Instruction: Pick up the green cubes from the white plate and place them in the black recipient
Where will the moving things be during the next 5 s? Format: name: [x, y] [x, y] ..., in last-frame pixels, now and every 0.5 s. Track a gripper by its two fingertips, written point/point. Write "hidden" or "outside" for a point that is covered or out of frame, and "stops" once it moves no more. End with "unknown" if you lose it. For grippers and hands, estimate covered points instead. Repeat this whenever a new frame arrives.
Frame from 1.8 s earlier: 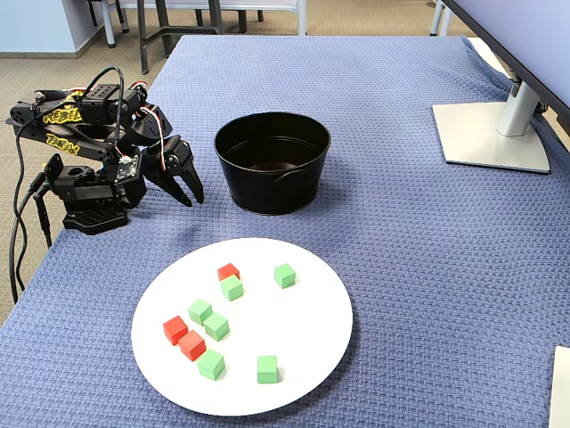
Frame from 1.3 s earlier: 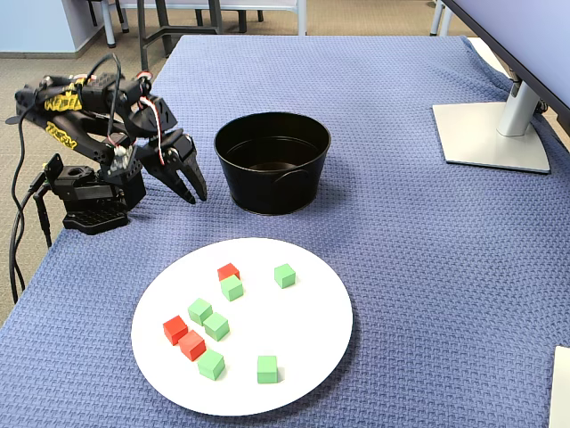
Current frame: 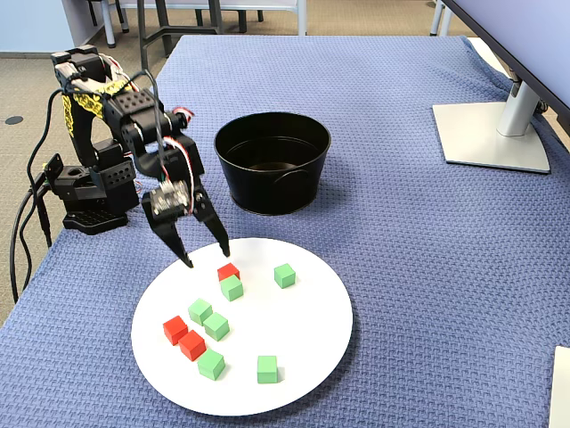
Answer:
green cube: [232, 287] [232, 287] [231, 288] [231, 289] [230, 290] [227, 251] [239, 181] [277, 143] [266, 170] stops
gripper: [196, 272]/[216, 265] [203, 292]/[225, 282] [216, 295]/[237, 284] [225, 298]/[242, 289] [227, 301]/[230, 299] [224, 264]/[228, 262] [250, 147]/[253, 145] [273, 127]/[283, 117] [284, 178]/[301, 166] [254, 266]/[274, 253] [260, 279]/[280, 268]

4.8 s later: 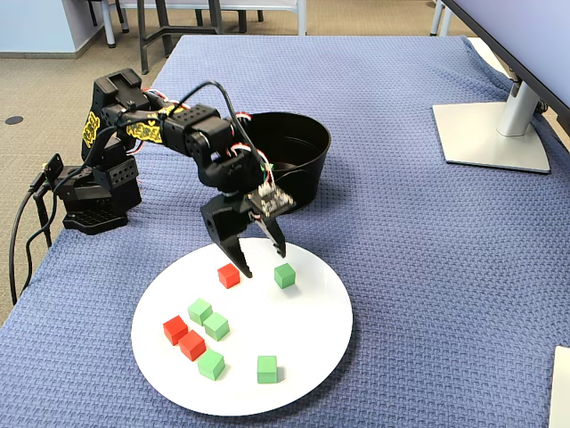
green cube: [266, 170] hidden hidden hidden hidden hidden hidden [266, 170] [254, 170] stops
green cube: [284, 276] [284, 276] [284, 276] [284, 276] [284, 276] [285, 275] [277, 196] [270, 117] hidden hidden hidden
gripper: [255, 280]/[274, 268] [266, 279]/[286, 268] [278, 275]/[296, 264] [282, 280]/[300, 270] [281, 286]/[293, 279] [284, 283]/[287, 282] [265, 177]/[268, 175] [272, 125]/[274, 122] [277, 138]/[296, 119] [236, 230]/[239, 228] [207, 274]/[223, 261]

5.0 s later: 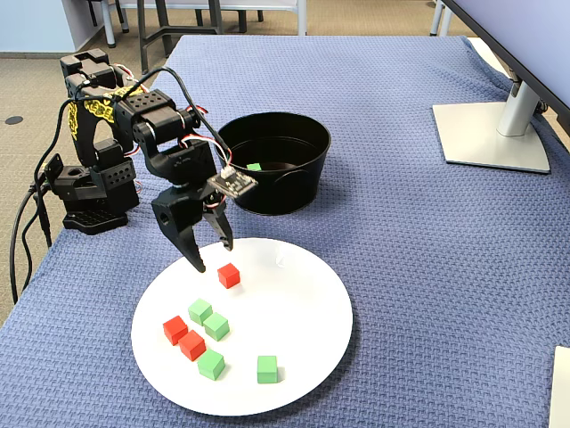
green cube: [200, 311] [200, 311] [200, 311] [200, 311] [200, 311] [200, 311] [198, 314] [201, 308] [217, 245] [243, 194] [270, 175]
gripper: [207, 274]/[223, 261] [199, 295]/[215, 283] [192, 314]/[208, 302] [193, 319]/[213, 304] [194, 324]/[216, 308] [194, 327]/[213, 313] [194, 328]/[202, 322] [199, 328]/[201, 326] [208, 258]/[211, 257] [258, 147]/[260, 144] [273, 117]/[279, 112]

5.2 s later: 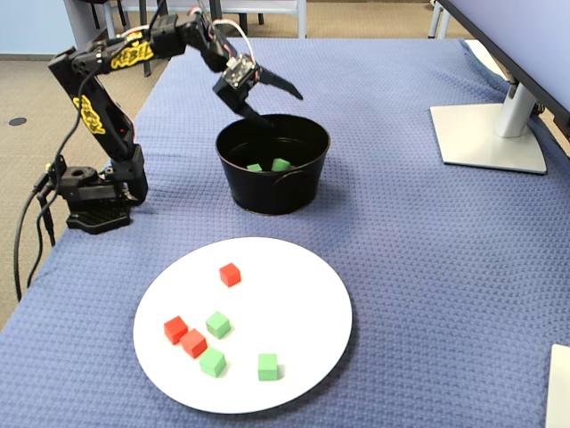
green cube: [216, 326] [216, 326] [216, 326] [216, 326] [216, 326] [216, 326] [216, 326] [216, 326] [212, 330] [215, 307] [238, 202]
gripper: [281, 125]/[298, 106] [245, 219]/[269, 203] [217, 304]/[247, 286] [220, 318]/[257, 295] [211, 325]/[246, 302] [203, 335]/[238, 312] [204, 339]/[238, 317] [208, 347]/[238, 326] [208, 347]/[218, 339] [212, 331]/[215, 329] [230, 213]/[233, 212]

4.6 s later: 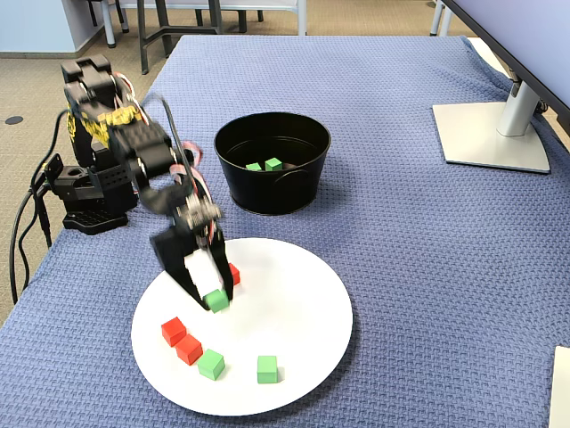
green cube: [216, 300] [243, 177] [250, 125] hidden hidden hidden hidden hidden hidden hidden hidden
gripper: [212, 314]/[216, 312] [240, 188]/[243, 186] [252, 133]/[254, 131] [263, 130]/[284, 111] [233, 254]/[261, 236] [196, 325]/[230, 305] [201, 342]/[226, 324] [209, 358]/[231, 339] [202, 367]/[226, 347] [201, 375]/[225, 355] [203, 381]/[225, 362]

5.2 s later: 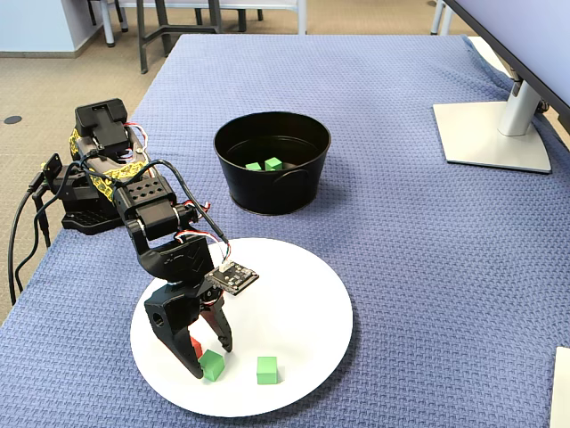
green cube: [211, 365] [208, 366] [217, 341] [241, 256] [256, 184] [270, 130] [281, 146] [292, 162] [297, 169] stops
gripper: [203, 381]/[221, 365] [203, 379]/[206, 377] [212, 361]/[215, 359] [237, 249]/[240, 247] [275, 141]/[277, 139] [271, 131]/[279, 124] [285, 136]/[311, 113] [254, 281]/[289, 258] [242, 345]/[280, 321] [245, 366]/[279, 344] [250, 380]/[282, 358]

